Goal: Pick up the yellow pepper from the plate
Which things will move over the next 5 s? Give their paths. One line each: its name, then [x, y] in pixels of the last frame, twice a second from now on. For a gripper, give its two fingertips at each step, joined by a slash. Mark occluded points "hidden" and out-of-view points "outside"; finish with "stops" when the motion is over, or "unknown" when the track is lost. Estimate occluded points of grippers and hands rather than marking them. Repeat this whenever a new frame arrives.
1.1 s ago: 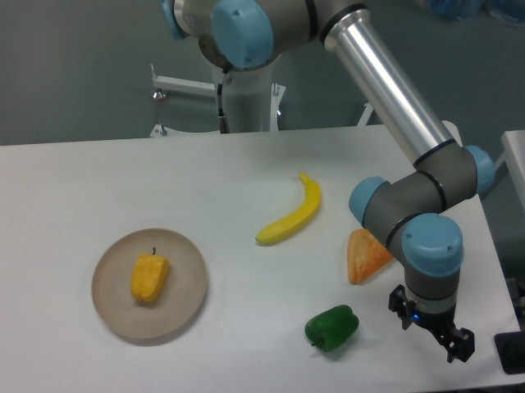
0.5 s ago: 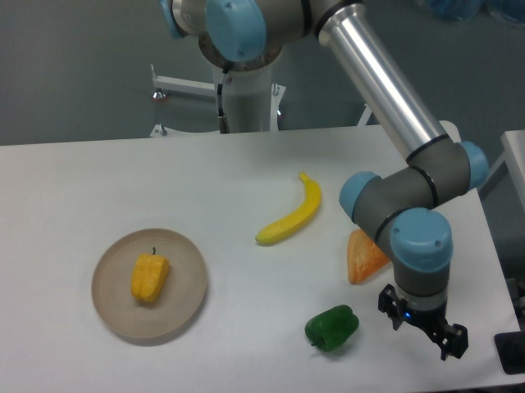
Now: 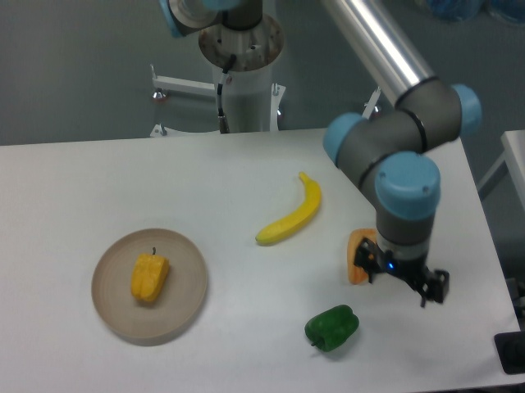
yellow bell pepper: [149, 277] [149, 277] [149, 277] [149, 277] [149, 277] [149, 277] [147, 277] [150, 275] [199, 269] [292, 267] [320, 269]
gripper: [424, 303]/[377, 280] [344, 259]/[294, 247] [224, 254]/[177, 243] [179, 258]/[135, 248] [171, 266]/[128, 254] [168, 268]/[126, 254] [166, 271]/[128, 257] [156, 270]/[139, 263] [189, 262]/[173, 253] [315, 259]/[296, 250] [334, 262]/[315, 254]

